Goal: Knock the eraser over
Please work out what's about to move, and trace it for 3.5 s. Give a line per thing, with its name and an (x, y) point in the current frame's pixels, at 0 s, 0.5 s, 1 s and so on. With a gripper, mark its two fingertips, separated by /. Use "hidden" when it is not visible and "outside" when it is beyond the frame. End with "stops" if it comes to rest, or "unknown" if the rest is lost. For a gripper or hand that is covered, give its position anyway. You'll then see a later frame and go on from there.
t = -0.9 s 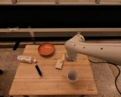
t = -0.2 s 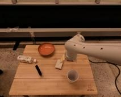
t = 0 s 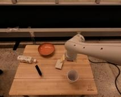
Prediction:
robot's right gripper: (61, 62)/(75, 61) (61, 62)/(75, 61) (61, 62)/(75, 61) (61, 62)/(75, 61) (56, 63)/(69, 60) (40, 66)/(54, 61) (32, 74)/(45, 66) (31, 74)/(43, 65)

